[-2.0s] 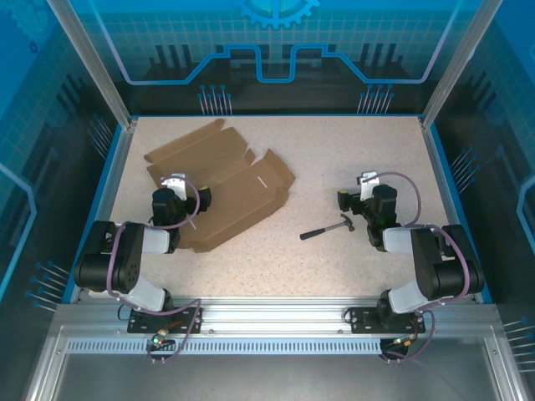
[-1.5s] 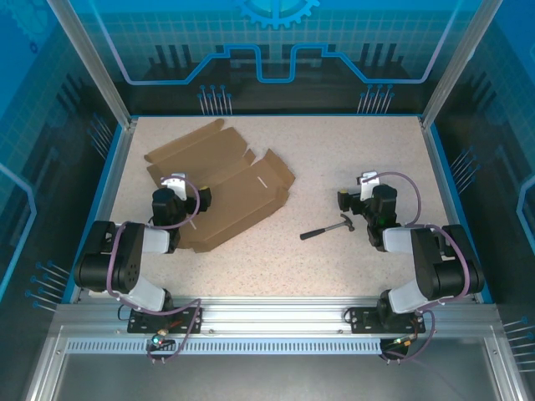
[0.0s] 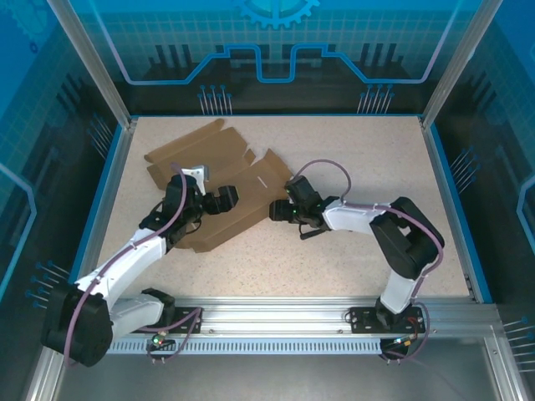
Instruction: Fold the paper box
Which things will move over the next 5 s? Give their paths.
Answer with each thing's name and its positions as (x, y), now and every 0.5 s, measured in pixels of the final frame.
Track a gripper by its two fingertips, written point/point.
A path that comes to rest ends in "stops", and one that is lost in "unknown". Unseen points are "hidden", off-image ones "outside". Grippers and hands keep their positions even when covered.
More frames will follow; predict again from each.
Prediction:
brown cardboard box: (220, 185) (220, 184) (231, 168) (237, 169) (237, 173) (239, 170) (241, 173) (243, 175) (246, 178) (254, 183) (259, 188)
robot's left gripper: (209, 194)/(234, 191) (208, 194)/(233, 191) (210, 177)/(233, 175) (237, 97)/(258, 122) (256, 103)/(262, 130) (259, 117)/(260, 119) (236, 113)/(236, 114) (231, 111)/(231, 112) (235, 105)/(236, 106) (229, 108)/(244, 116) (220, 119)/(236, 130)
robot's right gripper: (274, 211)/(291, 212) (271, 203)/(281, 205) (286, 181)/(286, 181) (306, 146)/(306, 146) (298, 143)/(298, 143) (296, 135)/(296, 135) (300, 152)/(307, 136) (302, 154)/(302, 154) (309, 146)/(309, 146) (305, 150)/(305, 150) (298, 147)/(299, 147)

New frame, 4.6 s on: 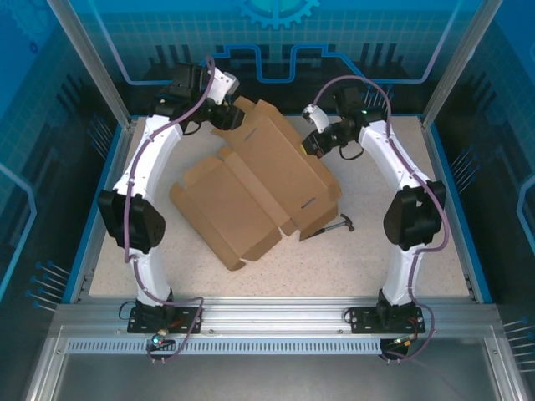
brown cardboard box: (256, 184) (260, 190) (259, 192) (260, 193) (261, 192) (258, 194) (261, 192) (264, 191) stops
robot's left gripper: (227, 107)/(242, 116) (218, 117)/(235, 128) (191, 144)/(215, 146) (214, 134)/(230, 142) (230, 132)/(231, 133) (224, 135)/(224, 136) (212, 130)/(221, 131) (216, 166)/(228, 163) (252, 199)/(259, 198) (261, 195)/(265, 194) (263, 194)/(267, 193)
robot's right gripper: (302, 149)/(302, 149) (298, 147)/(299, 147) (300, 151)/(300, 151) (301, 152)/(301, 152) (302, 149)/(302, 149) (293, 147)/(293, 146) (297, 152)/(298, 152) (304, 152)/(304, 152) (305, 153)/(306, 153) (304, 154)/(305, 154) (285, 159)/(285, 159)

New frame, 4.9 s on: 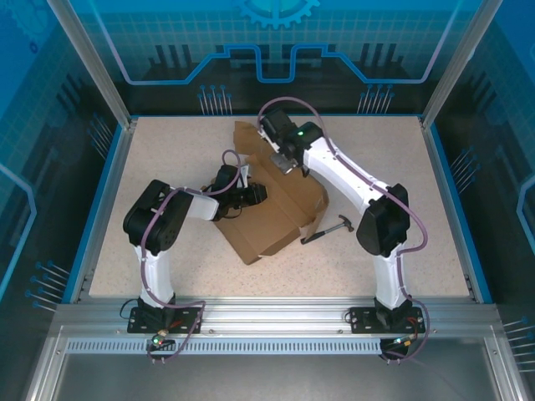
brown cardboard box: (267, 192) (266, 194) (263, 191) (259, 192) (257, 198) (258, 192) (258, 190) (259, 189) (259, 189) (255, 188) (252, 190)
robot's left gripper: (263, 194)/(267, 193) (263, 194)/(267, 193) (254, 192)/(259, 190) (253, 191)/(259, 189) (219, 169)/(231, 166) (204, 153)/(216, 152) (209, 143)/(222, 143) (210, 167)/(225, 166) (217, 162)/(228, 161) (229, 168)/(239, 167) (222, 161)/(234, 160)
robot's right gripper: (290, 158)/(290, 158) (283, 158)/(283, 158) (274, 148)/(274, 148) (267, 151)/(267, 151) (278, 149)/(278, 148) (279, 142)/(279, 142) stops

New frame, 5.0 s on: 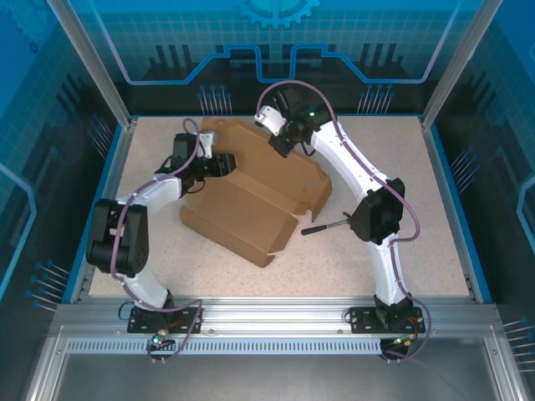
brown cardboard box: (252, 190) (252, 190) (252, 190) (253, 191) (256, 194) (259, 197) (267, 183) (270, 184) (273, 186) stops
robot's left gripper: (222, 162)/(234, 161) (213, 126)/(226, 127) (224, 126)/(234, 127) (238, 130)/(247, 132) (214, 138)/(226, 138) (167, 147)/(180, 141) (181, 149)/(191, 143) (205, 149)/(215, 146) (218, 152)/(227, 155) (219, 153)/(229, 158) (223, 150)/(233, 157)

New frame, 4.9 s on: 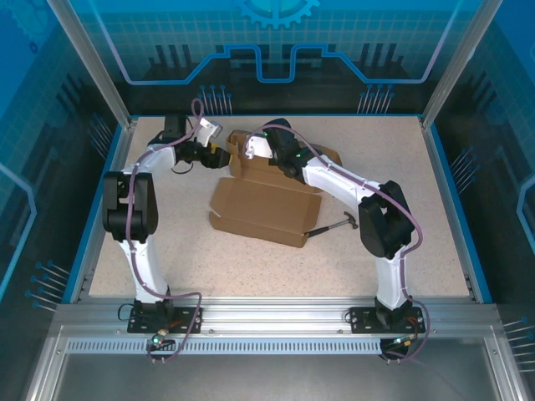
robot's left gripper: (222, 151)/(232, 158) (223, 150)/(236, 157) (221, 147)/(236, 154) (224, 144)/(238, 150) (224, 144)/(237, 149) (225, 143)/(235, 146) (223, 140)/(233, 143) (218, 144)/(236, 149) (221, 144)/(236, 148) (225, 144)/(236, 146) (215, 145)/(233, 150)

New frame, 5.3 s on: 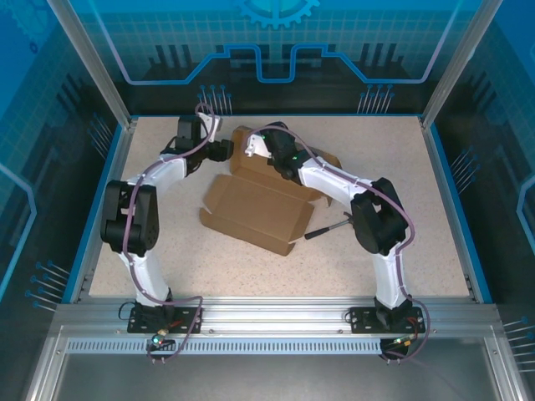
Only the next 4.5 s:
brown cardboard box: (267, 190) (267, 183) (267, 180) (267, 181) (267, 182) (267, 182) (265, 182) (262, 182) (258, 182) (257, 182)
robot's left gripper: (211, 141)/(229, 146) (208, 134)/(225, 133) (215, 132)/(228, 128) (221, 133)/(228, 131) (213, 137)/(225, 134) (214, 141)/(228, 145) (224, 142)/(231, 146) (228, 140)/(230, 141) (219, 142)/(221, 143) (215, 143)/(216, 143)
robot's right gripper: (278, 140)/(279, 140) (271, 138)/(271, 137) (268, 136)/(268, 136) (269, 139)/(269, 139) (270, 140)/(270, 140) (269, 139)/(269, 139) (269, 139)/(269, 139) (269, 139)/(269, 138) (270, 156)/(279, 137) (283, 154)/(305, 140)

